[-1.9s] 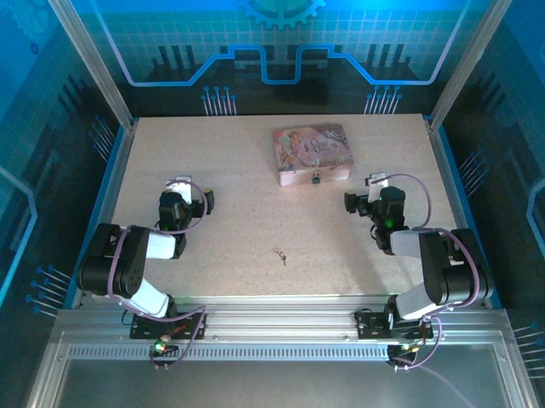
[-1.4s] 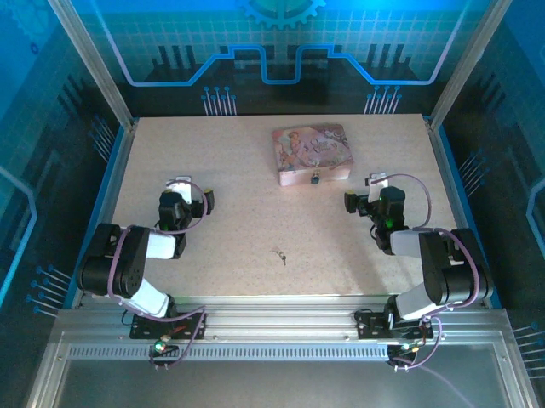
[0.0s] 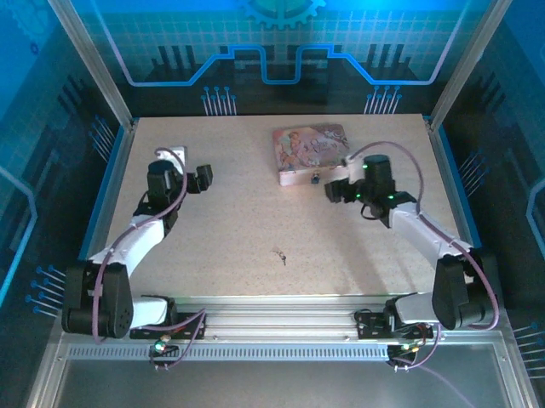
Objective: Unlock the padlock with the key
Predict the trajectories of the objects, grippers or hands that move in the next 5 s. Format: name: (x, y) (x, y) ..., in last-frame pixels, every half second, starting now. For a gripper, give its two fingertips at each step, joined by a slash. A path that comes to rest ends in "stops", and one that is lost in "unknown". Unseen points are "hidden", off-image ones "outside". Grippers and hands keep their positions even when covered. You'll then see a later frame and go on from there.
small metal key: (282, 257) (282, 257) (282, 257) (282, 257) (282, 257) (282, 257) (281, 254) (286, 230) (290, 202) (286, 196) (285, 196)
robot's left gripper: (180, 168)/(205, 167) (220, 206)/(238, 205) (228, 231)/(245, 230) (228, 235)/(246, 233) (228, 235)/(246, 233) (228, 235)/(246, 233) (227, 234)/(245, 232) (233, 219)/(249, 217) (265, 192)/(274, 193) (279, 189)/(283, 191) (284, 191)/(284, 191)
robot's right gripper: (329, 185)/(351, 178) (284, 244)/(295, 236) (279, 250)/(286, 246) (279, 253)/(285, 250) (278, 255)/(284, 252) (278, 256)/(281, 254) (277, 255)/(277, 255) (284, 240)/(284, 240) (295, 199)/(295, 199) (289, 198)/(289, 198) (288, 197)/(288, 197)

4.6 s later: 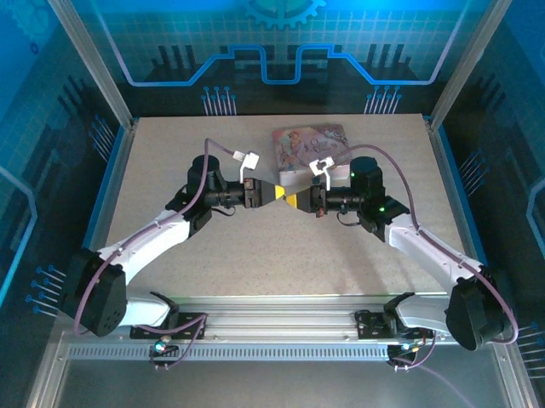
small metal key: (285, 196) (285, 196) (284, 197) (281, 198) (278, 199) (277, 201) (277, 203) (277, 204) (278, 203) (310, 196) (342, 180)
robot's left gripper: (280, 190)/(284, 191) (284, 191)/(284, 191) (281, 189)/(281, 189) (280, 191)/(280, 191) (280, 192)/(280, 192) (276, 190)/(280, 192) (276, 191)/(278, 193) (278, 197)/(278, 197) (279, 197)/(279, 197) (275, 185)/(282, 186) (298, 188)/(310, 191)
robot's right gripper: (289, 199)/(289, 199) (288, 197)/(288, 197) (291, 198)/(295, 195) (283, 200)/(286, 197) (280, 200)/(280, 200) (279, 203)/(279, 203) (278, 207)/(278, 207) (279, 207)/(279, 207) (280, 207)/(280, 207) (311, 201)/(311, 201) (349, 193)/(349, 193)

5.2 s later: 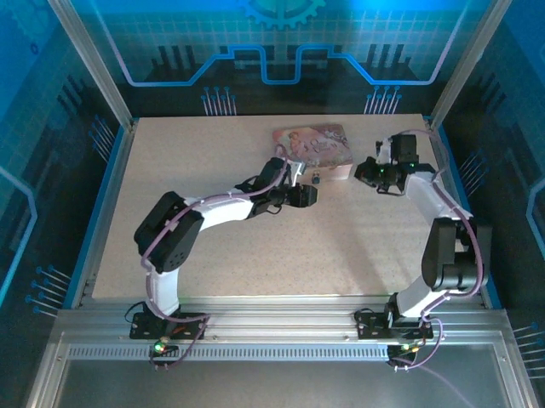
small metal key: (355, 173) (350, 184) (349, 188) (352, 196) (352, 200) (348, 204) (351, 208) (358, 191) (361, 167) hidden hidden
robot's left gripper: (303, 192)/(315, 194) (310, 184)/(323, 185) (308, 186)/(323, 187) (309, 182)/(325, 182) (313, 185)/(319, 184) (304, 194)/(311, 194) (306, 181)/(319, 183) (304, 185)/(320, 189) (261, 176)/(277, 174) (258, 160)/(271, 156) (255, 167)/(268, 163)
robot's right gripper: (356, 174)/(356, 174) (351, 186)/(351, 186) (349, 190)/(349, 190) (351, 198)/(351, 198) (352, 203)/(352, 203) (350, 207)/(350, 207) (349, 213)/(349, 213) (354, 213)/(354, 213) (364, 162)/(364, 162) (354, 148)/(354, 148) (348, 157)/(348, 157)

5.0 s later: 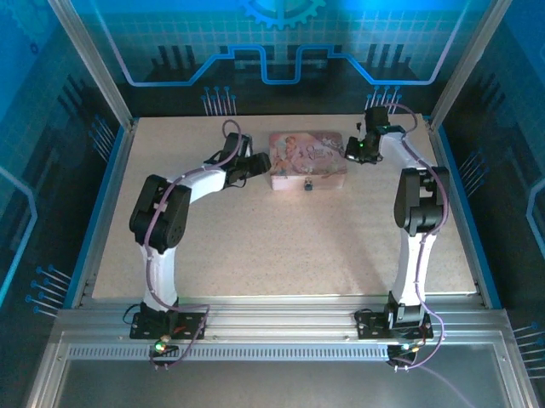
pink illustrated box: (307, 161) (293, 180) (288, 186) (288, 186) (288, 186) (288, 186) (288, 186) (288, 186) stops
small blue padlock: (308, 184) (296, 206) (292, 213) (293, 212) hidden hidden hidden hidden hidden hidden hidden
robot's left gripper: (254, 168)/(267, 164) (234, 193)/(248, 189) (226, 195)/(243, 193) (269, 223)/(285, 226) (283, 218)/(299, 220) (284, 214)/(300, 216) (286, 215)/(297, 216) (287, 217)/(290, 217) (288, 212)/(291, 212) (283, 217)/(298, 218) (282, 209)/(299, 209)
robot's right gripper: (348, 158)/(348, 158) (332, 176)/(332, 176) (344, 182)/(344, 182) (345, 216)/(345, 216) (336, 229)/(336, 229) (332, 226)/(332, 226) (333, 224)/(333, 224) (334, 225)/(334, 225) (332, 227)/(332, 227) (325, 232)/(325, 232) (327, 229)/(327, 229)

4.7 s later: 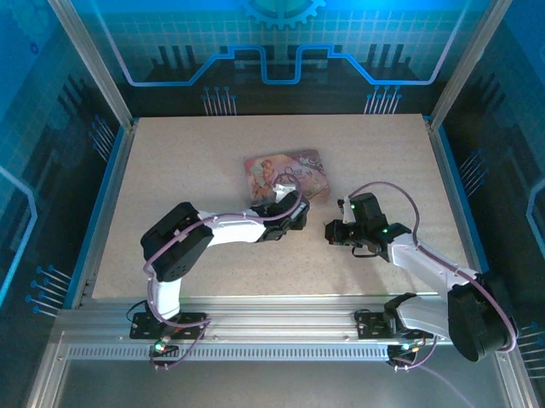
small metal key: (325, 226) (327, 224) (329, 225) (330, 226) (330, 228) (325, 233) (308, 240) (293, 231) (285, 217) (283, 210) (285, 207)
robot's left gripper: (283, 213)/(299, 213) (283, 209)/(299, 209) (282, 210)/(294, 210) (285, 210)/(291, 210) (283, 210)/(288, 210) (281, 214)/(286, 214) (282, 207)/(286, 206) (279, 195)/(283, 195) stops
robot's right gripper: (326, 232)/(326, 232) (327, 228)/(327, 228) (329, 229)/(329, 229) (330, 229)/(330, 229) (330, 231)/(330, 231) (326, 236)/(326, 236) (309, 244)/(309, 244) (292, 230)/(292, 230) (284, 219)/(284, 219) (284, 211)/(284, 211) (286, 208)/(286, 208)

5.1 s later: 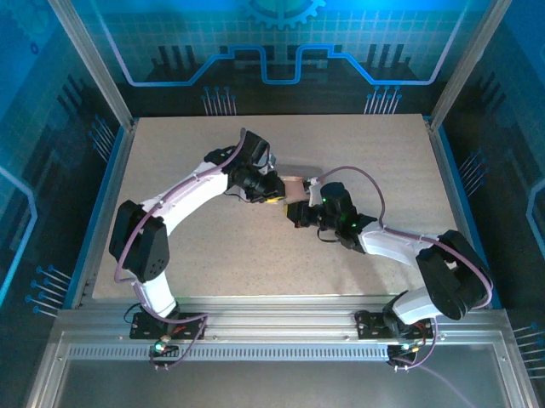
small metal key: (285, 206) (285, 206) (284, 207) (284, 207) (285, 208) (285, 208) (285, 208) (285, 210) (282, 213) stops
small blue padlock: (280, 200) (280, 200) (279, 201) (278, 203) (278, 205) (278, 205) (275, 210) (269, 218) (266, 217) hidden hidden
robot's left gripper: (279, 198)/(283, 196) (279, 198)/(283, 196) (279, 199)/(283, 198) (278, 201)/(282, 200) (278, 203)/(282, 202) (279, 202)/(282, 201) (281, 204)/(284, 203) (284, 208)/(284, 208) (262, 211)/(273, 209) (270, 206)/(277, 211) (276, 208)/(279, 212)
robot's right gripper: (286, 208)/(286, 208) (285, 209)/(285, 209) (285, 209)/(285, 209) (284, 210)/(284, 210) (284, 212)/(284, 212) (285, 211)/(285, 211) (285, 212)/(285, 212) (287, 209)/(287, 209) (285, 216)/(285, 216) (281, 221)/(281, 221) (281, 218)/(281, 218)

